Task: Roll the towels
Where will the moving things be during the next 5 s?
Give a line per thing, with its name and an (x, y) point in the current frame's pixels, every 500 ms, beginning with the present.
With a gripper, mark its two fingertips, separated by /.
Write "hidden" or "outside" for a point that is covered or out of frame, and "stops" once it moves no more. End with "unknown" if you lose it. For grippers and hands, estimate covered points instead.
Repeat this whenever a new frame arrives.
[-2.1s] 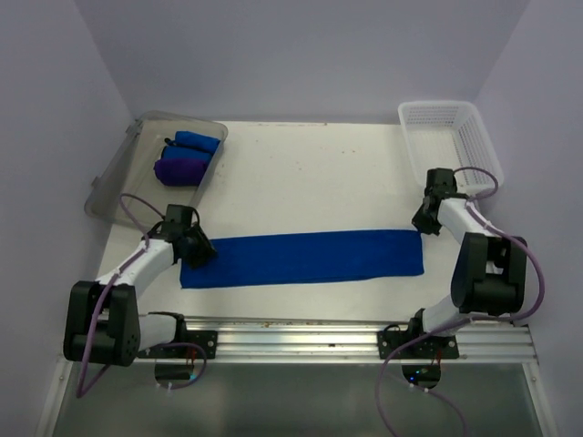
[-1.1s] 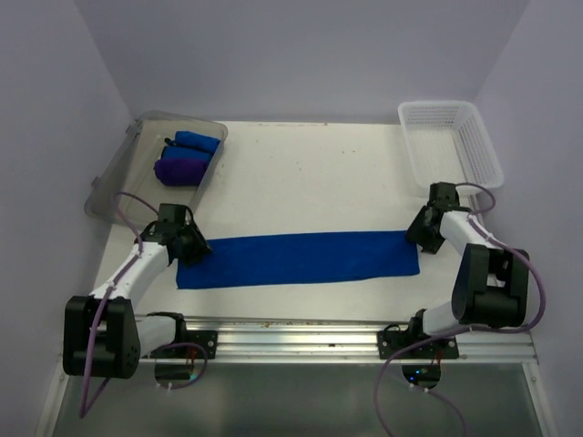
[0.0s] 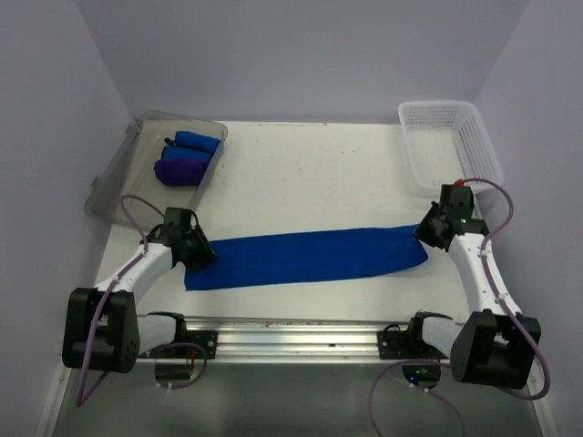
blue towel: (304, 258) (335, 256) (342, 254) (324, 258) (315, 260) (303, 263) (319, 257) (347, 251) (359, 246) (356, 249) (340, 251)
robot's left gripper: (207, 264)/(217, 257) (256, 260)/(265, 256) (254, 256)/(265, 252) (239, 256)/(250, 252) (249, 263)/(259, 260) (227, 271)/(239, 268) (236, 269)/(247, 266) (269, 258)/(279, 256) (265, 259)/(276, 257) (259, 258)/(270, 257) (248, 258)/(260, 257)
robot's right gripper: (418, 236)/(418, 236) (426, 221)/(426, 221) (425, 204)/(425, 204) (371, 213)/(371, 213) (349, 220)/(349, 220) (318, 232)/(318, 232) (354, 208)/(354, 208) (434, 202)/(434, 202) (452, 191)/(452, 191) (445, 190)/(445, 190) (384, 193)/(384, 193)

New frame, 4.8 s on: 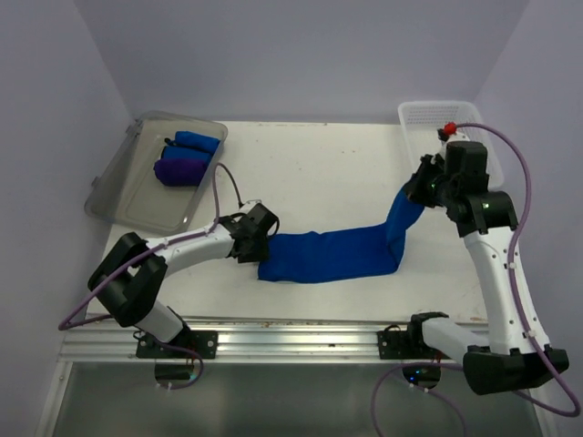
blue towel: (344, 249) (333, 253) (327, 255) (322, 256) (319, 257) (315, 258) stops
robot's left gripper: (252, 259)/(264, 257) (264, 250)/(275, 249) (264, 261)/(275, 260) (255, 260)/(267, 259) (254, 268)/(265, 267) (254, 268)/(265, 268) (249, 274)/(260, 272) (237, 272)/(250, 268) (254, 260)/(269, 257) (263, 263)/(275, 260) (269, 261)/(269, 261)
robot's right gripper: (407, 189)/(407, 189) (361, 204)/(361, 204) (345, 211)/(345, 211) (318, 223)/(318, 223) (303, 229)/(303, 229) (279, 239)/(279, 239) (272, 243)/(272, 243) (255, 243)/(270, 239) (333, 232)/(343, 232) (334, 234)/(344, 234) (330, 231)/(340, 231)

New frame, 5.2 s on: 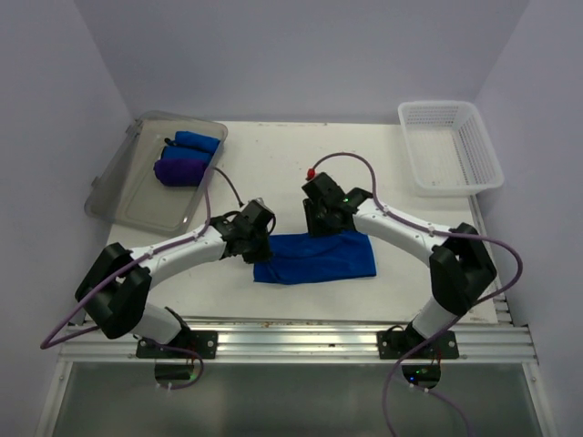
robot's left gripper: (270, 259)/(270, 259) (267, 263)/(267, 263) (267, 263)/(267, 263) (266, 259)/(266, 259) (262, 254)/(262, 254) (260, 251)/(260, 251) (260, 250)/(260, 250) stops
robot's right gripper: (312, 234)/(323, 232) (302, 242)/(310, 239) (307, 245)/(308, 245) (310, 233)/(310, 233) (306, 229)/(311, 228) (295, 238)/(303, 235) (295, 240)/(295, 240) (296, 231)/(296, 231) (285, 233)/(293, 229) (287, 242)/(289, 242) (288, 232)/(288, 232)

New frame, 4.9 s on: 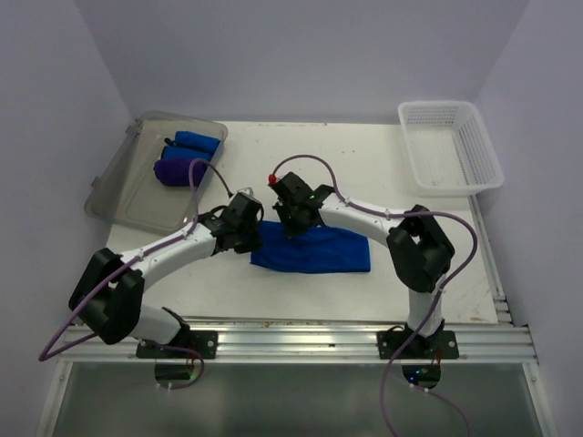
robot's left gripper: (259, 247)/(259, 247) (259, 245)/(259, 245) (257, 236)/(257, 236) (244, 238)/(253, 236) (263, 240)/(267, 240) (260, 237)/(263, 236) (253, 253)/(259, 252) (267, 263)/(273, 263) (277, 222)/(282, 222) (277, 208)/(283, 209) (278, 224)/(283, 225)
robot's right gripper: (289, 234)/(289, 234) (280, 221)/(280, 221) (283, 219)/(283, 219) (291, 215)/(301, 212) (339, 222)/(342, 222) (341, 222)/(344, 222) (349, 219)/(353, 219) (341, 232)/(343, 232) (323, 279)/(325, 279) (324, 265)/(329, 265) (328, 259)/(329, 259)

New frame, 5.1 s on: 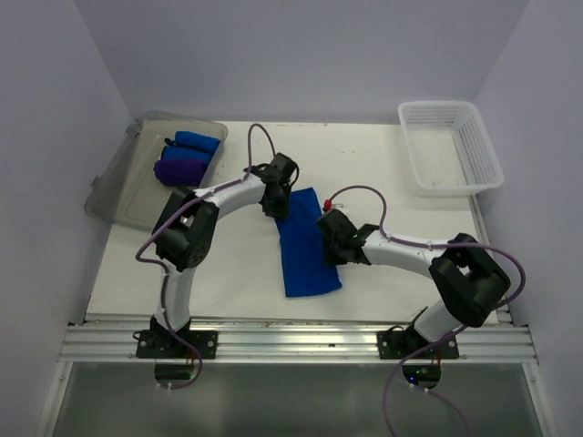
robot's left gripper: (280, 218)/(284, 218) (273, 210)/(284, 211) (282, 268)/(289, 269) (283, 284)/(289, 284) (270, 294)/(284, 293) (278, 296)/(285, 295) (280, 296)/(281, 296) (281, 288)/(281, 288) (282, 268)/(282, 267) (279, 252)/(283, 250) (277, 235)/(284, 234)
robot's right gripper: (327, 261)/(328, 261) (326, 260)/(330, 260) (324, 286)/(327, 285) (327, 290)/(330, 289) (322, 292)/(334, 291) (324, 297)/(332, 297) (326, 298)/(328, 298) (328, 286)/(328, 286) (326, 269)/(326, 269) (326, 250)/(327, 250) (319, 239)/(322, 239)

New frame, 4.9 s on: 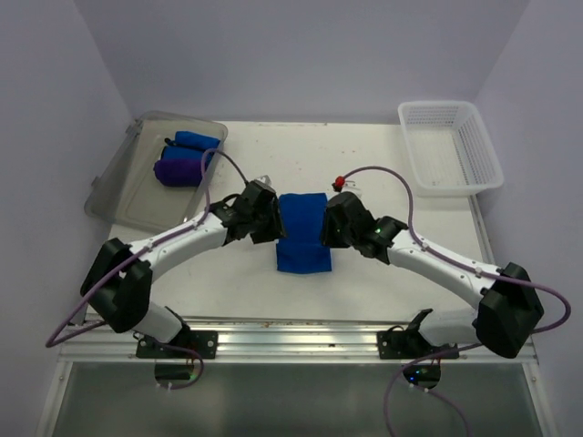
blue towel: (303, 233) (303, 233) (304, 233) (306, 238) (308, 249) stops
robot's left gripper: (274, 238)/(287, 235) (286, 249)/(286, 249) (286, 247)/(286, 247) (280, 248)/(281, 248) (280, 240)/(283, 240) (284, 256)/(286, 256) (265, 231)/(270, 230) (249, 254)/(267, 248) (254, 275)/(276, 266) (264, 274)/(282, 264) (276, 269)/(276, 269)
robot's right gripper: (320, 237)/(327, 237) (320, 248)/(322, 248) (319, 245)/(321, 245) (315, 263)/(316, 263) (308, 261)/(310, 261) (311, 265)/(314, 265) (295, 278)/(307, 268) (296, 286)/(301, 279) (294, 283)/(295, 283) (293, 283)/(293, 283) (291, 292)/(298, 280)

